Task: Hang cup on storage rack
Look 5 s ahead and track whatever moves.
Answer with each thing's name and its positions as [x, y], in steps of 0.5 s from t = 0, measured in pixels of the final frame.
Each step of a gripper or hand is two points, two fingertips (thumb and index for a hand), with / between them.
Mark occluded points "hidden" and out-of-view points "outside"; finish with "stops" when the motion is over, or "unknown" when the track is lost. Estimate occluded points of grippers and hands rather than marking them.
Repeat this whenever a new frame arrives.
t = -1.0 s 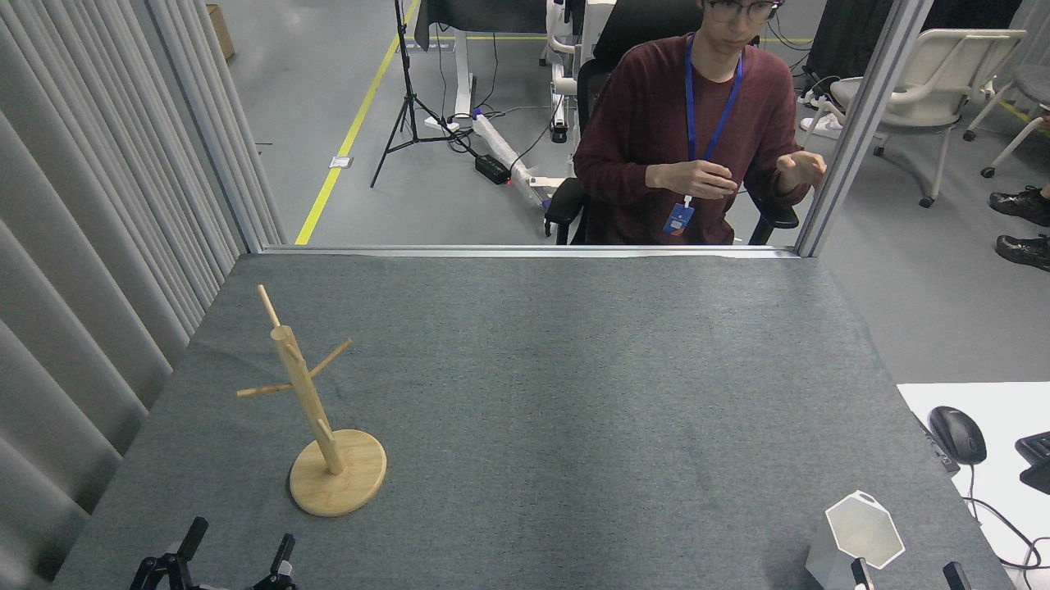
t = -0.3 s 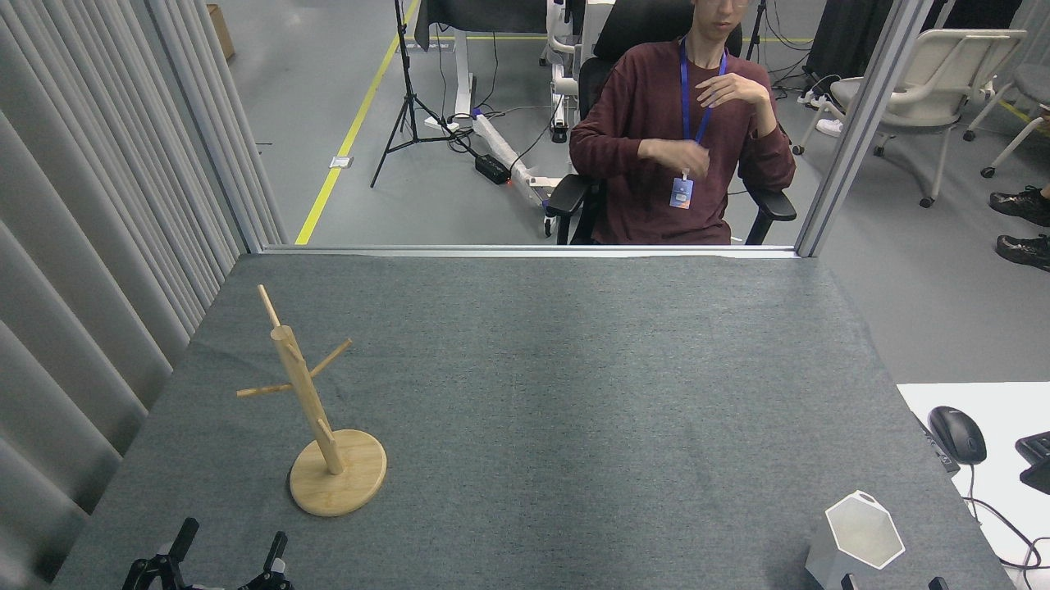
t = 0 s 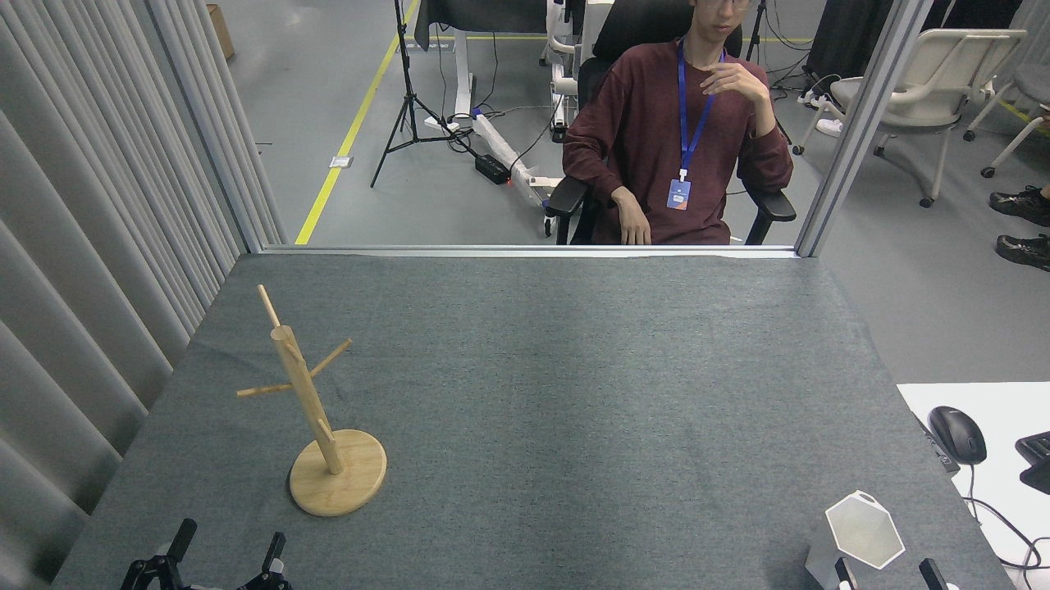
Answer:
white hexagonal cup: [855, 542] [855, 542] [851, 536] [871, 453] [691, 435] [567, 463] [541, 480] [521, 493] [509, 497] [510, 493] [517, 492]
hand on the left: [646, 229]/[641, 246] [742, 174]/[749, 184] [730, 219]/[735, 232] stops
hand on the right: [714, 75]/[702, 69] [727, 51]/[728, 35] [733, 49]/[738, 34] stops
robot's left gripper: [213, 521]/[293, 535] [208, 522]/[288, 535] [206, 521]/[287, 535] [382, 484]/[448, 528] [516, 498]/[571, 563] [520, 493]/[574, 558] [519, 491]/[574, 556] [518, 489]/[573, 553] [521, 485]/[572, 543] [537, 483]/[563, 513] [543, 483]/[569, 514]
robot's right gripper: [916, 553]/[839, 555] [899, 534]/[825, 537] [870, 522]/[828, 524] [890, 447]/[845, 451] [715, 421]/[674, 431] [585, 449]/[543, 471] [556, 469]/[514, 494] [528, 483]/[486, 512] [519, 486]/[475, 515] [534, 484]/[469, 527] [540, 479]/[467, 528]

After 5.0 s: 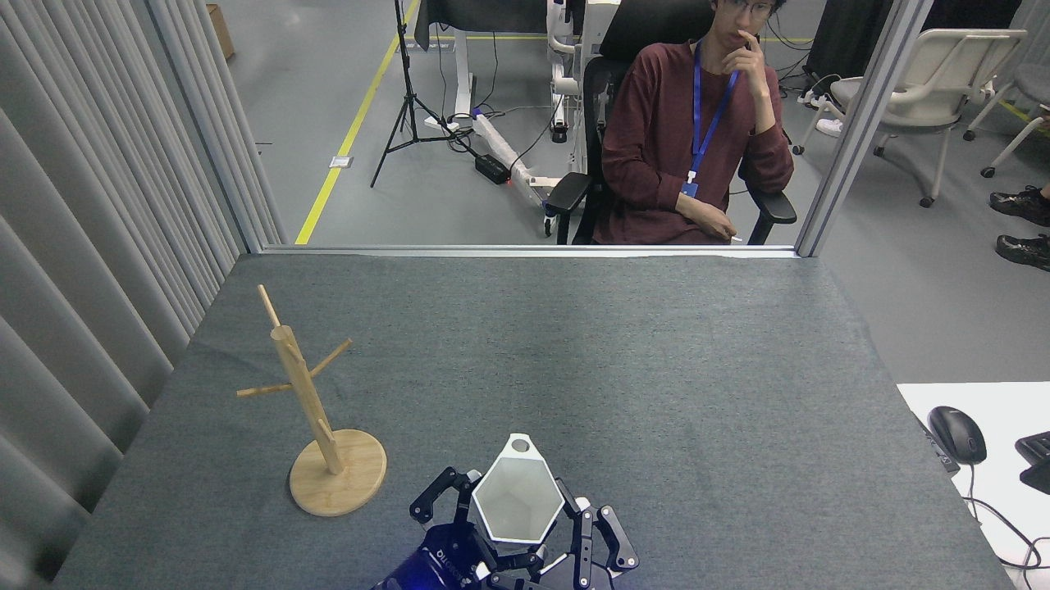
white hexagonal cup: [517, 492] [519, 499] [494, 495] [408, 503] [250, 478] [225, 440] [241, 423] [263, 413] [269, 416] [266, 424] [272, 429]
hand on the left: [730, 221]/[733, 236] [730, 221]/[733, 236] [730, 221]/[733, 236] [730, 223]/[733, 236] [730, 223]/[733, 236] [730, 223]/[733, 236] [730, 223]/[733, 236] [730, 223]/[733, 236] [726, 225]/[730, 238] [717, 231]/[722, 242] [643, 212]/[651, 225]
hand on the right: [733, 49]/[738, 31] [733, 50]/[735, 33] [729, 52]/[727, 36] [731, 52]/[730, 36] [732, 52]/[732, 36] [732, 52]/[732, 36] [732, 52]/[731, 36] [732, 52]/[730, 36] [744, 69]/[742, 62] [773, 109]/[770, 125] [821, 136]/[846, 147]
robot's left gripper: [543, 483]/[569, 514] [543, 490]/[568, 522] [529, 489]/[555, 520] [434, 484]/[464, 510] [239, 463]/[282, 476] [228, 415]/[270, 428] [242, 403]/[280, 418] [269, 391]/[314, 411] [266, 394]/[334, 426] [255, 419]/[326, 449] [219, 469]/[298, 493]
robot's right gripper: [540, 479]/[467, 528] [551, 459]/[474, 509] [799, 417]/[731, 410] [810, 514]/[738, 524] [813, 515]/[741, 524] [813, 515]/[740, 524] [813, 514]/[740, 523] [817, 513]/[744, 521] [817, 512]/[744, 520] [817, 507]/[743, 515] [818, 503]/[744, 512]

